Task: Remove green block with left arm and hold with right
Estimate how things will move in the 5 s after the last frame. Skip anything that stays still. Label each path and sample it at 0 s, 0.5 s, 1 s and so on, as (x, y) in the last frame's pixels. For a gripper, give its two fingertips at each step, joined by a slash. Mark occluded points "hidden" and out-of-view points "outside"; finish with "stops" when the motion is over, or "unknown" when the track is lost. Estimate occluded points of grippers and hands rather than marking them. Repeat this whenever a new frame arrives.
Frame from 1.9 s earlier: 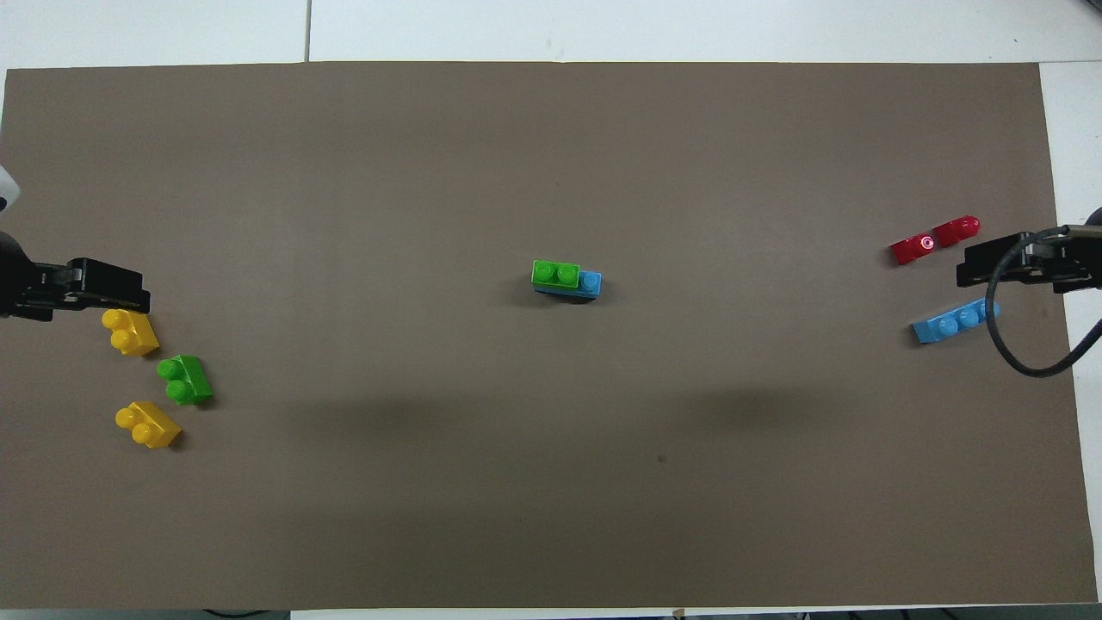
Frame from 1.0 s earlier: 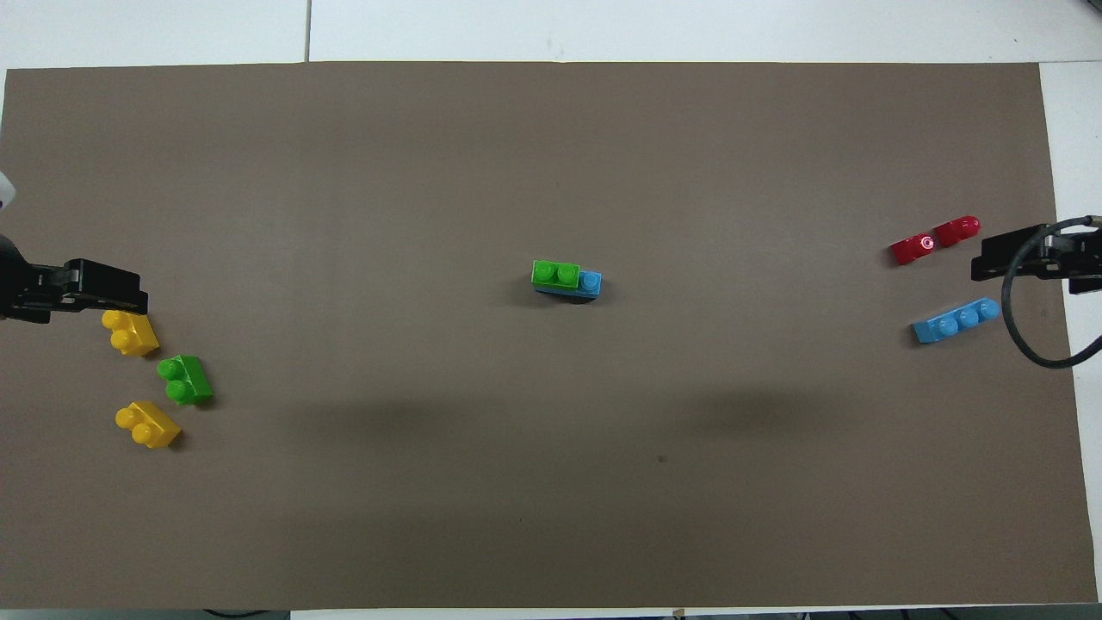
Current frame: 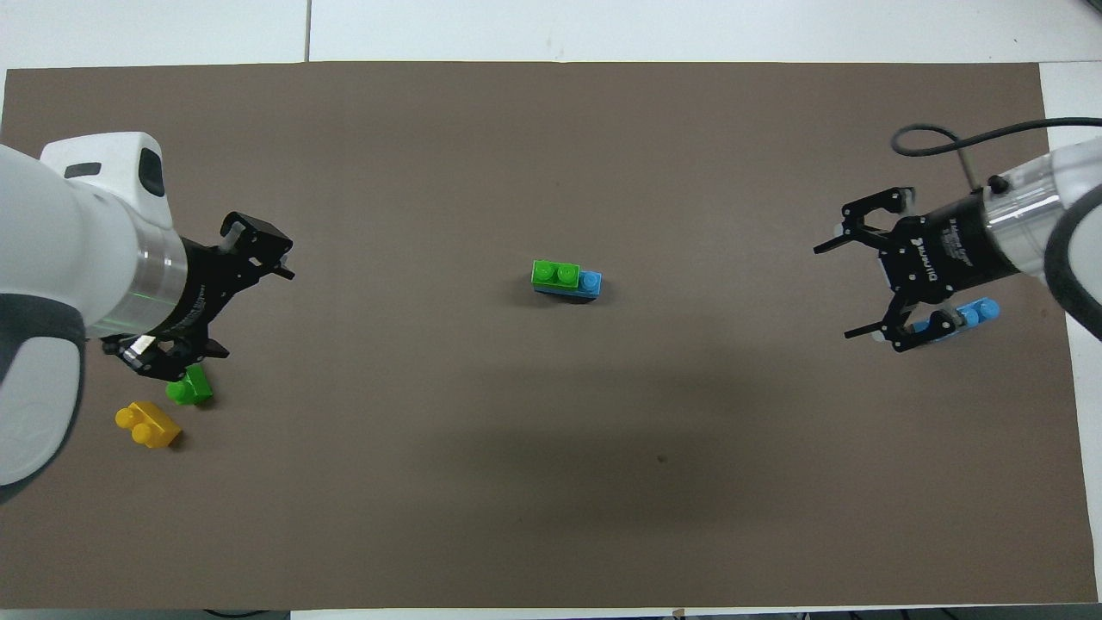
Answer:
robot's left gripper: (280, 271)/(220, 344) (398, 271)/(373, 355) (482, 294)/(472, 372) (508, 270)/(507, 343) (522, 246)/(525, 316) (533, 245)/(537, 310) (534, 235)/(540, 299) (536, 228)/(542, 292) (538, 226)/(545, 289) (537, 242)/(542, 282) (538, 252)/(541, 274)
robot's right gripper: (846, 328)/(817, 252) (718, 299)/(705, 229) (670, 301)/(662, 237) (628, 300)/(626, 237) (600, 302)/(601, 242) (589, 305)/(592, 246) (584, 294)/(585, 252) (582, 283)/(583, 262) stops

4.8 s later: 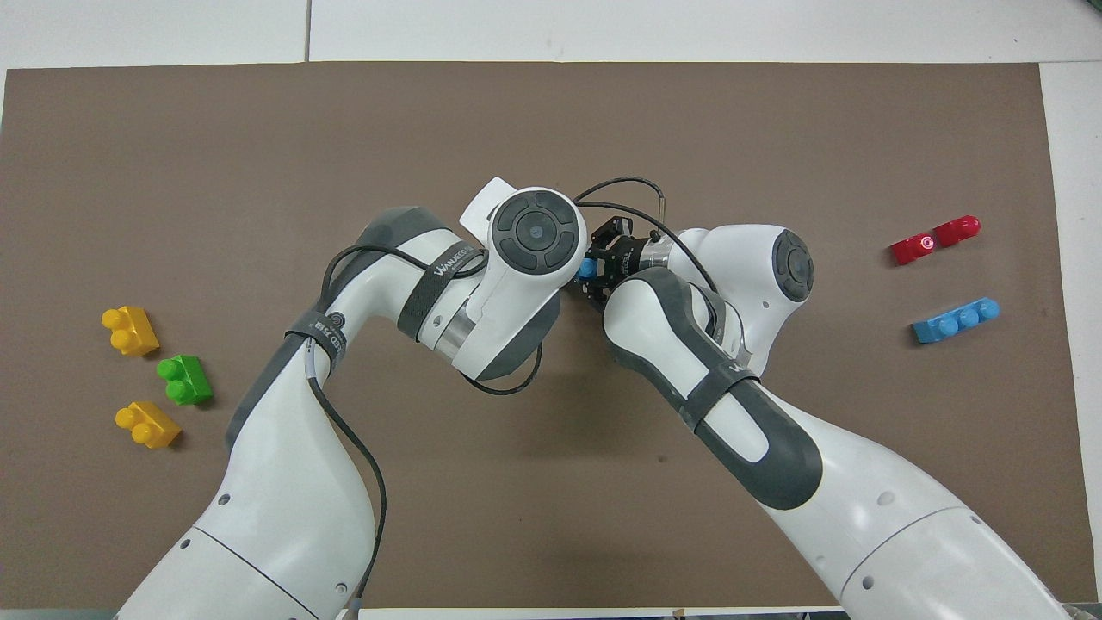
green block: hidden hidden (453, 243) (412, 238) (285, 238) (174, 255) (151, 269) stops
long blue block: (567, 270) (568, 267) (579, 250) (642, 237) (775, 258) (860, 292) stops
robot's left gripper: (538, 252)/(541, 274) (539, 248)/(541, 271) (492, 232)/(494, 258) (377, 220)/(375, 246) (253, 213)/(244, 236) (135, 236)/(121, 256) (152, 251)/(136, 267) (157, 251)/(137, 265) (171, 240)/(120, 274) (119, 202)/(59, 239) (80, 200)/(2, 236)
robot's right gripper: (579, 277)/(581, 256) (580, 275)/(582, 254) (580, 269)/(582, 247) (683, 242)/(681, 218) (814, 266)/(809, 243) (888, 299)/(882, 278) (880, 301)/(874, 280) (880, 304)/(870, 266) (917, 294)/(900, 233) (1008, 266)/(962, 210) (1066, 256)/(981, 229)

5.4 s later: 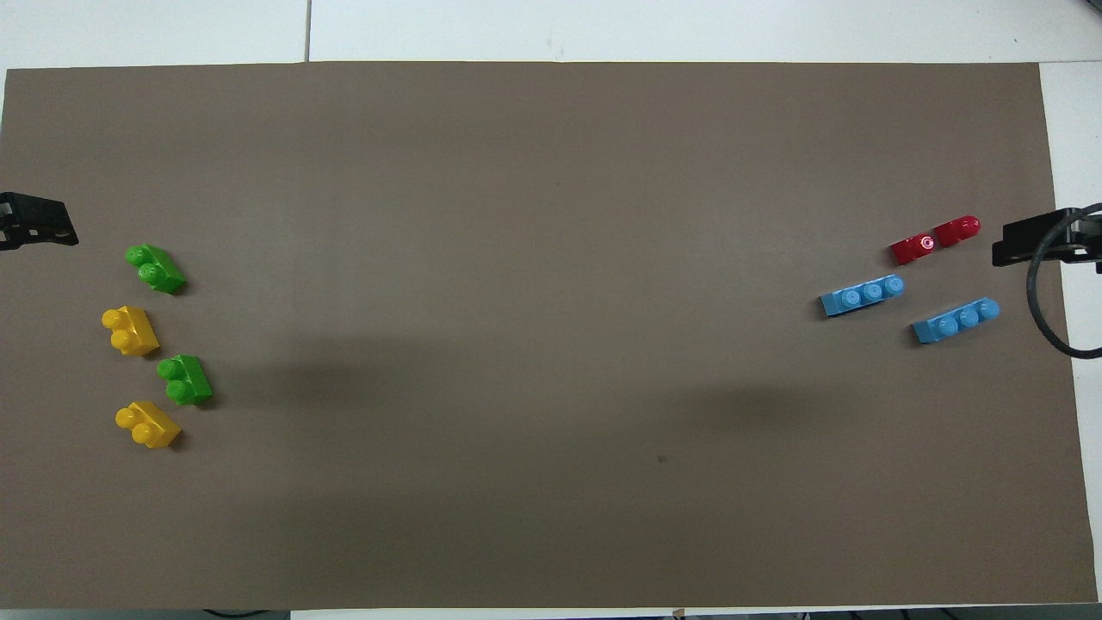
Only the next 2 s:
robot's left gripper: (62, 233)/outside (79, 284)/outside (57, 306)/outside (54, 314)/outside (74, 294)/outside

